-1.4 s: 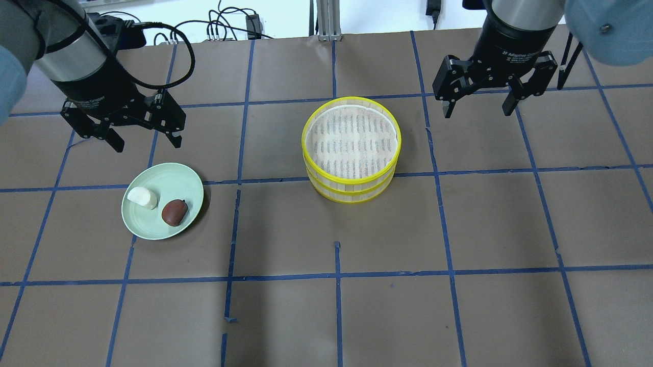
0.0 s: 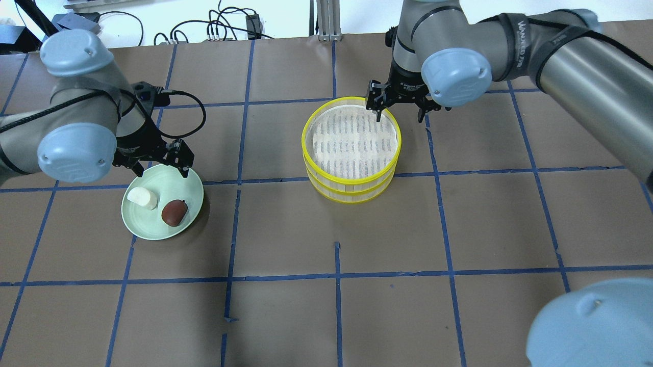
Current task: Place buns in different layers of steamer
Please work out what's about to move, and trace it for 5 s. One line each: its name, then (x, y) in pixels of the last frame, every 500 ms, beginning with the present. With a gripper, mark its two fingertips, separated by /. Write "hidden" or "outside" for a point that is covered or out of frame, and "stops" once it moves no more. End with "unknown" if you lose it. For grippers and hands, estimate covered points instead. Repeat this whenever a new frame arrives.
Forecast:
white bun: (142, 198) (142, 198) (142, 198) (142, 198) (144, 199) (140, 182) (195, 122) (261, 116) (316, 127) (331, 132) (333, 131)
yellow-rimmed steamer tier: (351, 145) (351, 142) (350, 139) (354, 135) (415, 122) (457, 120) (469, 122) (470, 124) (470, 125) (462, 121) (439, 118)
robot's left gripper: (142, 172)/(184, 172) (151, 183)/(189, 185) (129, 187)/(167, 189) (122, 194)/(158, 196) (128, 196)/(154, 197) (131, 173)/(134, 173) (184, 115)/(187, 115) (287, 112)/(289, 112) (330, 131)/(334, 129) (300, 131)/(333, 120) (232, 135)/(269, 130)
robot's right gripper: (380, 117)/(418, 118) (377, 136)/(411, 137) (389, 142)/(401, 142) (401, 133)/(404, 133) (461, 114)/(465, 114) (505, 109)/(509, 109) (516, 111)/(519, 110) (517, 113)/(521, 112) (516, 113)/(520, 113) (511, 111)/(515, 111) (459, 113)/(463, 113)

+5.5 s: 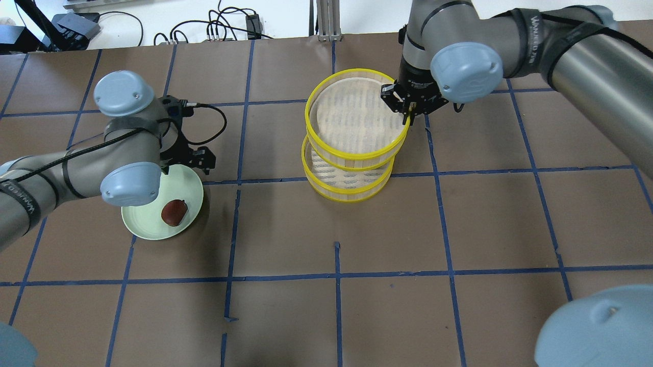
brown bun: (174, 212) (174, 212) (174, 212) (174, 212) (175, 212) (175, 213) (171, 205) (163, 176) (191, 140) (264, 119) (328, 122)
yellow-rimmed steamer tier: (357, 120) (348, 132) (346, 138) (347, 144) stops
robot's left gripper: (159, 176)/(196, 177) (142, 197)/(178, 198) (140, 188)/(177, 188) (153, 188)/(189, 188) (156, 197)/(192, 197) (166, 207)/(189, 206) (167, 193)/(172, 192) (157, 158)/(161, 158) (188, 124)/(192, 124) (257, 109)/(261, 108) (332, 118)/(335, 115)
robot's right gripper: (400, 123)/(404, 124) (393, 134)/(397, 134) (393, 141)/(397, 141) (393, 144)/(397, 145) (393, 143)/(396, 143) (392, 142)/(396, 143) (392, 145)/(396, 145) (392, 146)/(398, 146) (383, 131)/(418, 133) (408, 102)/(454, 102) (454, 93)/(506, 90)

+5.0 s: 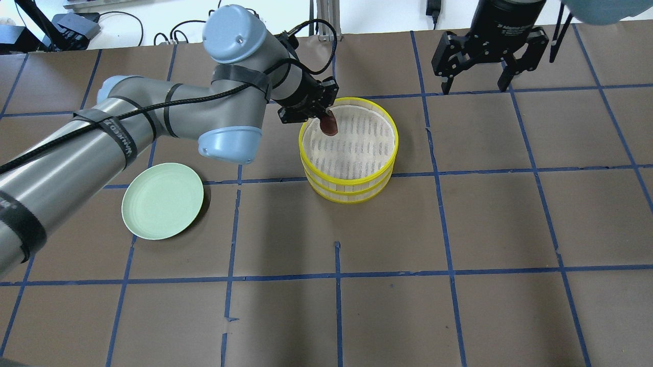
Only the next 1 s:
robot's left gripper: (331, 117)/(335, 115) (327, 123)/(350, 109) (251, 107)/(292, 99)
robot's right gripper: (453, 92)/(506, 90) (454, 105)/(506, 101) (452, 106)/(505, 102)

